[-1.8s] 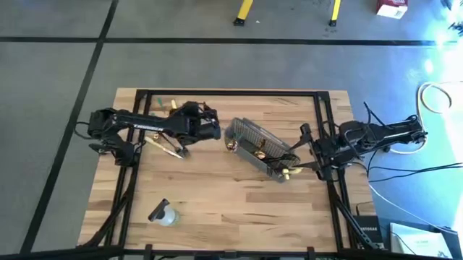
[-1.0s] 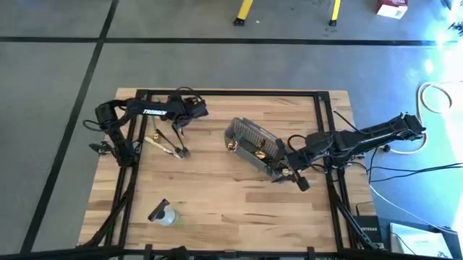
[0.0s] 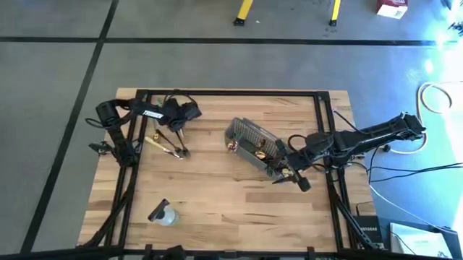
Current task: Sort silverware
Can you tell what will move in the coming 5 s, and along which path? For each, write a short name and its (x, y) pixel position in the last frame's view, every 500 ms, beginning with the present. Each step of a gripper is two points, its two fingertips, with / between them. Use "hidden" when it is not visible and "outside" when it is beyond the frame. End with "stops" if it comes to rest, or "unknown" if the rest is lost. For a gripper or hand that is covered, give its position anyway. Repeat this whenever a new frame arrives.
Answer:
cream-handled utensil: (177, 118) (177, 118) (177, 118) (177, 118) hidden hidden hidden hidden (211, 115) (238, 130) (255, 147)
left gripper: (187, 122)/(171, 125) (186, 122)/(172, 125) (185, 123)/(173, 125) (184, 123)/(175, 125) (181, 124)/(177, 125) (181, 125)/(178, 126) (184, 127)/(181, 127) (194, 122)/(190, 122) (212, 116)/(209, 117) (238, 128)/(240, 132) (256, 147)/(257, 150)
right gripper: (265, 168)/(272, 183) (265, 168)/(272, 183) (265, 168)/(272, 183) (265, 168)/(272, 183) (265, 168)/(272, 183) (265, 168)/(272, 183) (267, 162)/(274, 178) (272, 142)/(275, 159) (276, 130)/(277, 145) (278, 137)/(282, 155) (273, 138)/(279, 157)

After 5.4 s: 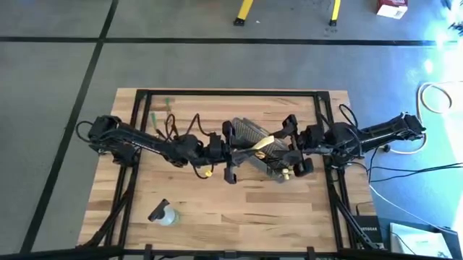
cream-handled utensil: (255, 147) (255, 147) (257, 147) (258, 146) (258, 146) (260, 147) (275, 143) (292, 143) (300, 148) (290, 153) (285, 160)
left gripper: (256, 147)/(257, 151) (256, 148)/(257, 151) (257, 148)/(258, 152) (258, 148)/(258, 151) (258, 148)/(258, 152) (255, 137)/(257, 155) (256, 144)/(256, 164) (257, 151)/(255, 173) (258, 155)/(256, 178) (258, 153)/(256, 176) (254, 145)/(257, 164)
right gripper: (268, 135)/(275, 155) (257, 135)/(261, 152) (255, 136)/(260, 152) (256, 140)/(259, 149) (256, 143)/(258, 147) (255, 144)/(257, 149) (270, 139)/(272, 143) (288, 137)/(290, 141) (297, 140)/(299, 145) (289, 147)/(291, 152) (287, 153)/(292, 160)

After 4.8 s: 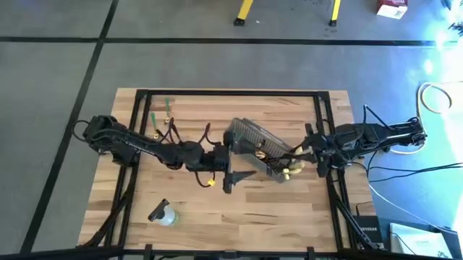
black utensil: (180, 140) (180, 140) (180, 140) hidden hidden (180, 140) hidden (181, 140) (183, 140) (192, 141) (199, 141)
left gripper: (258, 150)/(257, 172) (247, 139)/(253, 156) (213, 121)/(226, 127) (188, 121)/(205, 123) (170, 126)/(189, 128) (168, 134)/(188, 136) (172, 140)/(187, 139) (176, 141)/(185, 140) (181, 141)/(185, 140) (189, 140)/(194, 141) (197, 140)/(201, 141)
right gripper: (288, 152)/(291, 157) (288, 155)/(294, 165) (284, 156)/(290, 169) (276, 159)/(282, 173) (268, 162)/(275, 176) (268, 162)/(275, 176) (268, 162)/(275, 176) (268, 162)/(275, 176) (269, 162)/(276, 176) (272, 163)/(279, 177) (274, 163)/(282, 177)

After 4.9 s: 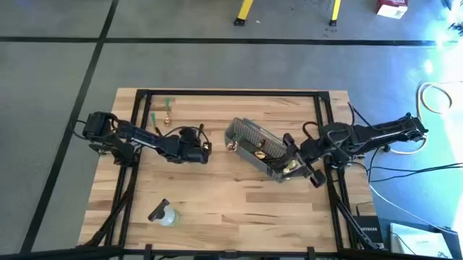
black utensil: (199, 141) (209, 145) (226, 148) (245, 152) (270, 154) (277, 148) (273, 153) (275, 156) stops
left gripper: (197, 140)/(201, 141) (208, 143)/(211, 144) (226, 147)/(228, 149) (244, 150)/(246, 153) (265, 152)/(265, 155) (272, 146)/(272, 150) (271, 151)/(270, 154) (273, 154)/(272, 158) (275, 155)/(274, 159) (276, 154)/(274, 161) (276, 140)/(275, 163)
right gripper: (274, 163)/(282, 177) (275, 162)/(283, 175) (274, 160)/(282, 174) (275, 158)/(283, 172) (297, 155)/(301, 168) (298, 146)/(301, 158) (292, 146)/(294, 157) (288, 151)/(291, 163) (287, 154)/(290, 166) (286, 156)/(290, 168) (286, 158)/(291, 170)

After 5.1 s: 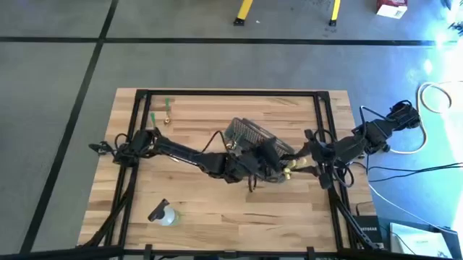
left gripper: (276, 138)/(276, 163) (258, 136)/(258, 158) (253, 135)/(250, 157) (255, 136)/(252, 157) (257, 138)/(253, 157) (260, 141)/(256, 158) (264, 143)/(259, 159) (267, 144)/(262, 161) (270, 146)/(265, 163) (272, 154)/(267, 174) (258, 149)/(255, 171)
right gripper: (287, 158)/(291, 170) (290, 166)/(294, 177) stops

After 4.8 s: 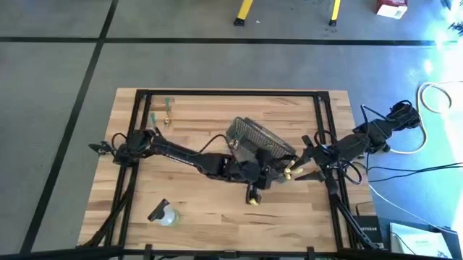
cream-handled knife: hidden (162, 149) (162, 149) (162, 149) (162, 149) (162, 149) (161, 149) (162, 153) (168, 158) (190, 162) (215, 165)
left gripper: (273, 158)/(268, 180) (235, 136)/(235, 157) (184, 129)/(181, 150) (174, 137)/(168, 156) (170, 142)/(165, 155) (168, 146)/(164, 154) (166, 149)/(163, 152) (167, 152)/(165, 156) (175, 158)/(174, 161) (203, 162)/(202, 165) (227, 162)/(227, 165)
right gripper: (290, 168)/(294, 180) (288, 169)/(293, 181) (283, 173)/(287, 186) (280, 173)/(284, 186) (280, 173)/(284, 186) (281, 173)/(285, 186) (281, 173)/(285, 186) (286, 168)/(291, 179) (297, 156)/(301, 167) (317, 146)/(316, 163) (313, 166)/(308, 179)

